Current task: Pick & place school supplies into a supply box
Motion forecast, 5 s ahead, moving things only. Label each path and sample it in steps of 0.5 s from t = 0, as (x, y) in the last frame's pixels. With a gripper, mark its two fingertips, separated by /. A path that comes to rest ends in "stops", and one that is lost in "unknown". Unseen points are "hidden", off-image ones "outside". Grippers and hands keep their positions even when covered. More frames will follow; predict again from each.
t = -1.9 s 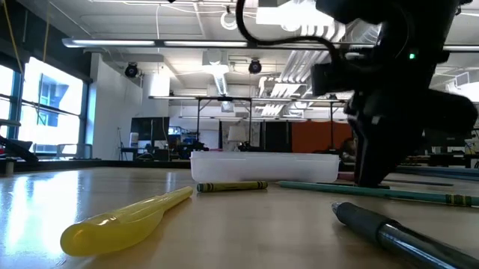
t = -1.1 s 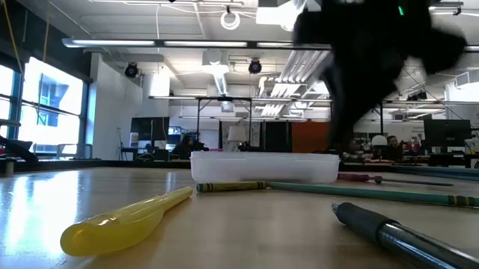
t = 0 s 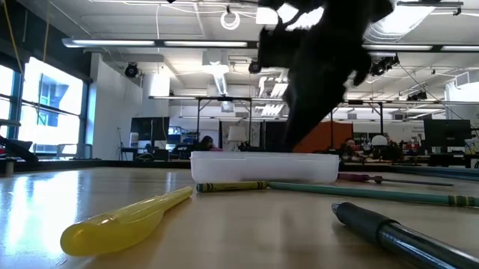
crayon with yellow-green wrapper: (232, 186) (232, 186) (232, 186) (232, 186) (232, 186) (231, 186) (226, 187) (217, 188) (208, 190) (208, 190) (197, 189)
robot's right gripper: (286, 148)/(284, 149) (314, 123)/(314, 121) (338, 194)/(338, 192) (342, 193)/(340, 190) (346, 213)/(346, 208) (339, 206)/(339, 206) (279, 91)/(279, 91) (255, 146)/(255, 146) (244, 150)/(246, 148) (225, 94)/(223, 98) (211, 187)/(211, 184)

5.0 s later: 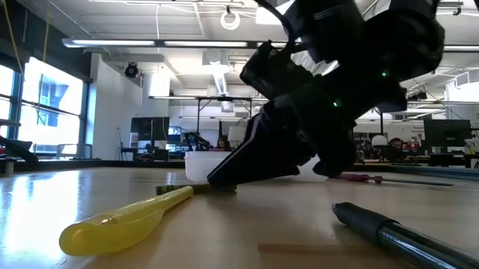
crayon with yellow-green wrapper: (197, 189) (199, 189) (201, 132) (244, 125) hidden hidden hidden hidden hidden hidden hidden
black pen: (408, 241) (408, 241) (408, 241) (408, 241) (408, 241) (408, 241) (408, 241) (408, 241) (407, 242) (417, 241) (439, 233)
robot's right gripper: (211, 187)/(211, 184) (225, 206)/(225, 204) (214, 133)/(214, 133) (251, 152)/(252, 151) (246, 145)/(248, 141) (262, 79)/(243, 81) (392, 107)/(331, 106) (373, 195)/(314, 178) (371, 234)/(312, 214) (352, 156)/(287, 143) outside/(470, 199)

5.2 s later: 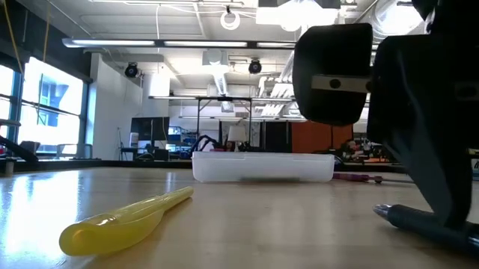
black pen: (448, 230) (448, 231) (422, 232) (310, 233) (327, 224) (334, 210) (301, 175) (268, 140) (244, 119) (258, 151) hidden
robot's right gripper: outside/(474, 240) outside/(467, 268) outside (356, 225)/(342, 220) (342, 226)/(313, 215) (386, 233)/(342, 215) outside/(419, 254) (326, 155)/(324, 152) (240, 134)/(240, 132) (253, 148)/(253, 145) (265, 161)/(266, 158)

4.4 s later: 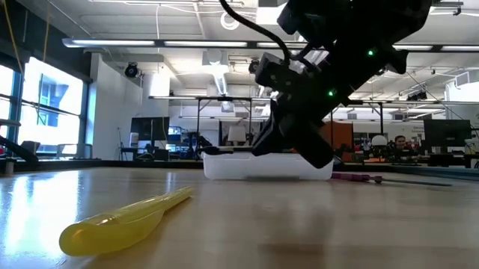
yellow highlighter: (125, 222) (125, 222) (125, 222) (125, 222) (125, 222) (125, 222) (125, 222) (112, 215) (99, 209) (100, 200) (149, 186)
robot's left gripper: outside outside (190, 7)/(194, 4) (185, 14)/(190, 7) (158, 57)/(167, 38) (162, 91)/(176, 68) (165, 165)/(184, 149) (158, 203)/(176, 195) (176, 206)/(188, 203) (186, 198)/(193, 199) (207, 185)/(209, 185)
robot's right gripper: (254, 154)/(254, 151) (265, 159)/(266, 157) (256, 154)/(257, 147) (252, 71)/(254, 70) (305, 6)/(301, 14) (316, 16)/(310, 19) (298, 30)/(294, 31) (285, 44)/(283, 44) (283, 43)/(280, 44) (283, 43)/(280, 44) (290, 35)/(285, 38)

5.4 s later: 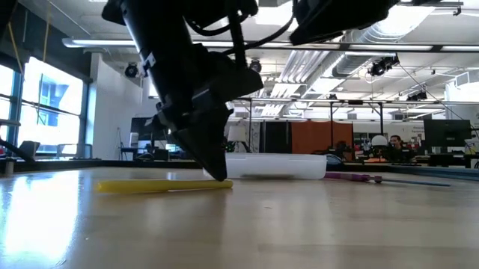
yellow highlighter: (162, 185) (168, 185) (168, 185) (168, 185) (168, 185) (183, 120) (219, 135) (255, 150) hidden hidden hidden
robot's left gripper: (220, 179)/(222, 179) (186, 156)/(190, 156) (130, 70)/(130, 71) (119, 15)/(119, 16) (123, 8)/(124, 8) (129, 4)/(130, 3) outside outside outside outside outside
robot's right gripper: (303, 36)/(294, 40) (272, 70)/(256, 71) (240, 108)/(229, 109) (206, 160)/(198, 155) (209, 224)/(204, 215) (202, 126)/(201, 126) (293, 114)/(293, 114) (277, 145)/(277, 144) (278, 157)/(279, 153) (273, 157)/(275, 153) (271, 125)/(272, 120)

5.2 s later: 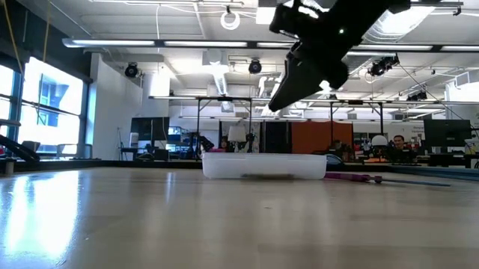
purple-handled scissors: (376, 179) (376, 179) (376, 179) (376, 179) (415, 180) (419, 180) (419, 180) (419, 180) (419, 179) (418, 179) (424, 182)
robot's left gripper: outside outside (219, 26)/(221, 24) (225, 29)/(226, 27) (225, 29)/(227, 27) (227, 28)/(228, 26) (237, 20)/(239, 18) stops
robot's right gripper: (270, 111)/(270, 108) (311, 108)/(309, 106) (377, 141)/(377, 136) (357, 171)/(355, 167) (425, 191)/(421, 186) (383, 164)/(382, 157) (373, 161)/(377, 155) (388, 181)/(393, 176) (384, 183)/(387, 177) (386, 183)/(385, 176) (380, 159)/(379, 158)

